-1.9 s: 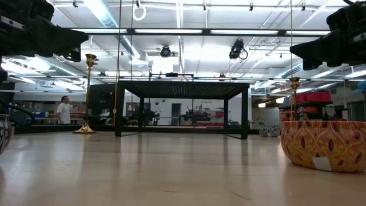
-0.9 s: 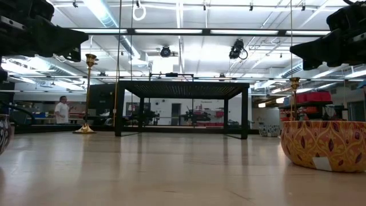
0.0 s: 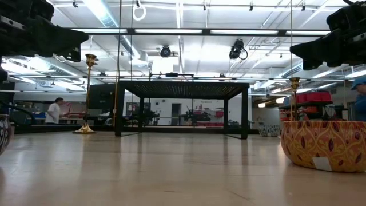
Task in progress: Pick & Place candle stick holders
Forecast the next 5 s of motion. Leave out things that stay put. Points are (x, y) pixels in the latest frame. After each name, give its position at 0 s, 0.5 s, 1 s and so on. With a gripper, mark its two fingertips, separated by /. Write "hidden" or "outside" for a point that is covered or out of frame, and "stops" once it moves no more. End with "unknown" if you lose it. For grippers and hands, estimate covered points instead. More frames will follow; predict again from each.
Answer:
robot's right gripper: (290, 50)/(289, 50) (290, 50)/(289, 50) (290, 50)/(289, 50) (290, 48)/(289, 49) (294, 16)/(294, 17) outside outside outside outside outside outside

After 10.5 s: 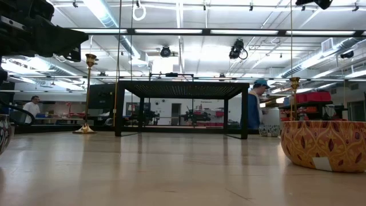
robot's right gripper: (295, 5)/(295, 6) (307, 18)/(307, 19) (325, 30)/(325, 30) (336, 40)/(337, 41) (335, 52)/(335, 53) (337, 57)/(337, 57) (329, 53)/(329, 53) (309, 61)/(314, 63) (301, 68)/(311, 72) (288, 71)/(301, 75) (285, 62)/(300, 65)

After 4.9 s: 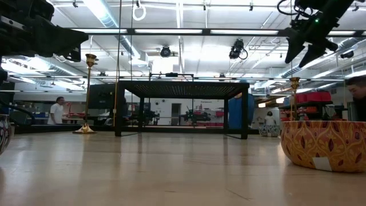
brass candlestick holder: (296, 105) (296, 105) (296, 105) (296, 105) (296, 105) (296, 105) (296, 105) (295, 105) (294, 105) (293, 104) (287, 96)
robot's right gripper: (285, 64)/(299, 67) (288, 64)/(304, 67) (291, 72)/(308, 72) (289, 74)/(307, 74) (289, 77)/(309, 76) (288, 81)/(308, 82) (287, 80)/(301, 81) (288, 80)/(299, 81) (288, 80)/(298, 81) (287, 79)/(296, 80) (282, 68)/(292, 69)

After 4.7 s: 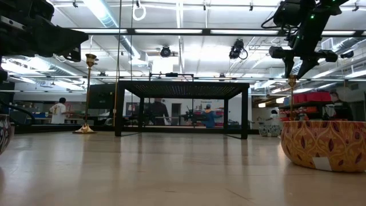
brass candlestick holder: (292, 103) (283, 90) (274, 79) (265, 73) (257, 69) (246, 55) (231, 57) (222, 60) (218, 59) (215, 66) (216, 66)
robot's right gripper: (286, 77)/(296, 78) (281, 63)/(290, 64) (274, 48)/(282, 51) (265, 45)/(271, 48) (256, 39)/(262, 42) (246, 25)/(251, 29) (230, 27)/(234, 31) (220, 30)/(224, 34) (217, 29)/(221, 33) (213, 37)/(217, 40) (214, 38)/(219, 42)

